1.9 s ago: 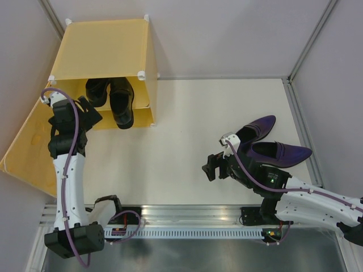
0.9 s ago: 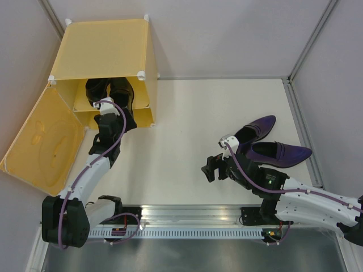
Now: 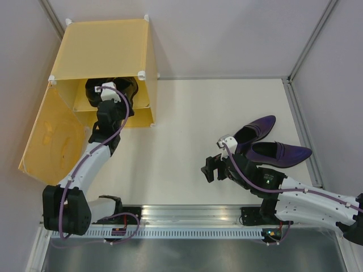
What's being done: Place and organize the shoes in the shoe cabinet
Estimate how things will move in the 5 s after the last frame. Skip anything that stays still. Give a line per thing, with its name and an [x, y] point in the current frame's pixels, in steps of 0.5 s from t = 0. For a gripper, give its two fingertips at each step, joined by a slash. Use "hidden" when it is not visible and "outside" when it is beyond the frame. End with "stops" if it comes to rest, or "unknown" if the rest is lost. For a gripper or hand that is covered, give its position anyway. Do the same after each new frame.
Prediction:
black leather shoe: [125, 91] [124, 87] [122, 87] [121, 87] stops
yellow cabinet door: [52, 137] [63, 135] [69, 135] [74, 136] [79, 136] [81, 136] stops
robot's left gripper: [115, 104]/[129, 101] [116, 98]/[130, 95] [112, 97]/[126, 94] [111, 97]/[125, 93] [108, 99]/[123, 95] [103, 100]/[119, 95] [104, 99]/[119, 94] [106, 99]/[121, 93] [109, 97]/[124, 92] [109, 98]/[127, 92] [105, 105]/[123, 96]

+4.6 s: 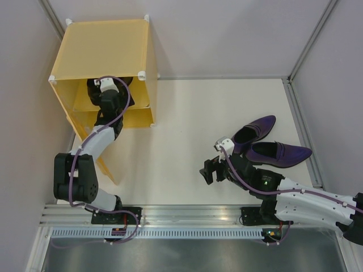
purple loafer: [251, 134] [251, 134] [251, 134] [251, 135] [250, 135] [247, 134] [228, 138] [193, 151] [156, 166] [145, 161] [145, 160]
yellow cabinet door: [83, 135] [81, 136] [68, 136] [42, 141] [45, 140] [52, 139] [59, 137] [60, 137] [61, 137] [59, 137] [54, 139]
robot's left gripper: [110, 100]/[127, 94] [101, 106]/[119, 96] [83, 134]/[101, 120] [75, 156]/[91, 140] [75, 155]/[91, 140] [75, 155]/[91, 140] [74, 156]/[90, 140] [72, 157]/[88, 141] [72, 158]/[88, 142] [72, 159]/[87, 143] [76, 157]/[91, 141]
robot's right gripper: [200, 171]/[215, 161] [204, 171]/[220, 161] [215, 159]/[234, 154] [233, 141]/[252, 143] [253, 132]/[267, 138] [253, 133]/[260, 137] [239, 139]/[239, 139] [196, 160]/[196, 160] [163, 163]/[163, 163] [144, 154]/[152, 151] [160, 157]/[175, 148]

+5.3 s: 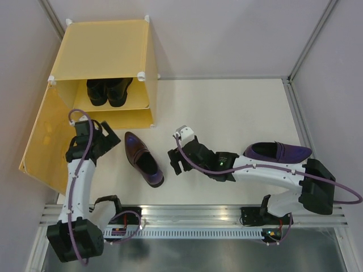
purple loafer: [144, 160] [144, 160] [144, 159] [139, 157] [119, 156] [112, 150] [112, 142] [113, 134] [113, 130] [113, 130] [111, 123]
yellow cabinet door: [52, 139] [58, 138] [66, 137] [76, 137] [52, 140] [48, 140] [57, 138] [65, 137] [76, 136] stops
robot's left gripper: [102, 151]/[118, 140] [127, 159]/[143, 149] [133, 162]/[143, 155] [128, 156]/[129, 155] [98, 160]/[99, 159] [102, 142]/[103, 141] [105, 127]/[108, 126] [99, 125]/[112, 119] [102, 144]/[113, 137] [110, 145]/[111, 144] [102, 134]/[102, 134]
robot's right gripper: [172, 162]/[186, 153] [185, 160]/[199, 152] [187, 159]/[201, 152] [189, 160]/[203, 153] stops

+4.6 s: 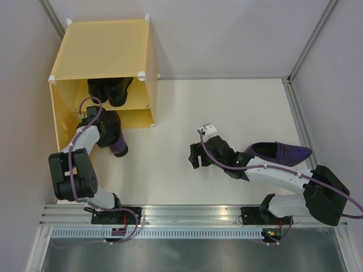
purple loafer: [113, 130] [111, 122] [110, 122] [110, 122] [110, 122] [110, 122] [108, 121] [107, 120] stops
yellow cabinet door: [72, 136] [74, 136] [78, 135] [72, 135] [67, 135] [70, 135] [73, 135] [76, 135] [78, 135] [72, 135] [42, 138]
robot's left gripper: [109, 144]/[109, 144] [102, 131]/[102, 131] [92, 125]/[105, 119] [95, 135]/[112, 126] [100, 144]/[116, 136] [102, 139]/[112, 134] [100, 136]/[108, 132] [99, 128]/[105, 124] [97, 117]/[104, 113] [86, 126]/[96, 118] [87, 133]/[99, 123]

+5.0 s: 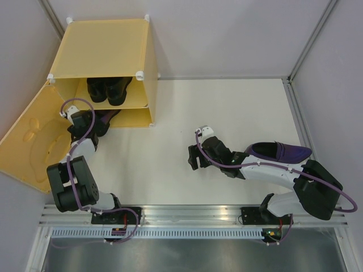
yellow cabinet door: [39, 138] [45, 139] [53, 137] [64, 135] [70, 135] [73, 135] [76, 135] [68, 135] [40, 139] [42, 139] [39, 138]
robot's left gripper: [88, 133]/[100, 123] [95, 129]/[108, 119] [100, 122]/[113, 114] [97, 123]/[109, 114] [99, 125]/[111, 116] [102, 124]/[115, 115] [107, 124]/[120, 116] [92, 127]/[103, 116] [89, 131]/[95, 121] [88, 131]/[92, 122] [87, 132]/[91, 121]

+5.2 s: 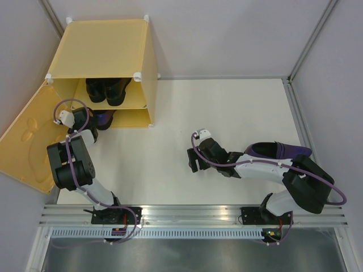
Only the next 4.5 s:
purple loafer: [277, 154] [277, 154] [277, 154] [277, 154] [277, 154] [267, 149] [224, 142] [174, 152] [150, 156] [142, 152]
yellow cabinet door: [37, 138] [38, 138] [39, 139] [43, 139] [47, 139] [54, 138] [59, 136] stops
robot's left gripper: [87, 132]/[92, 121] [90, 131]/[96, 120] [89, 129]/[95, 117] [85, 136]/[96, 123] [85, 144]/[98, 130] [83, 144]/[97, 131] [82, 144]/[96, 131] [81, 145]/[95, 131] [81, 145]/[94, 131] [77, 147]/[90, 133]
robot's right gripper: [190, 164]/[203, 158] [190, 164]/[203, 158] [191, 160]/[205, 154] [217, 140]/[237, 140] [252, 137]/[268, 145] [254, 143]/[258, 146] [218, 148]/[218, 148] [170, 171]/[170, 171] [146, 167]/[146, 167] [132, 163]/[143, 156]

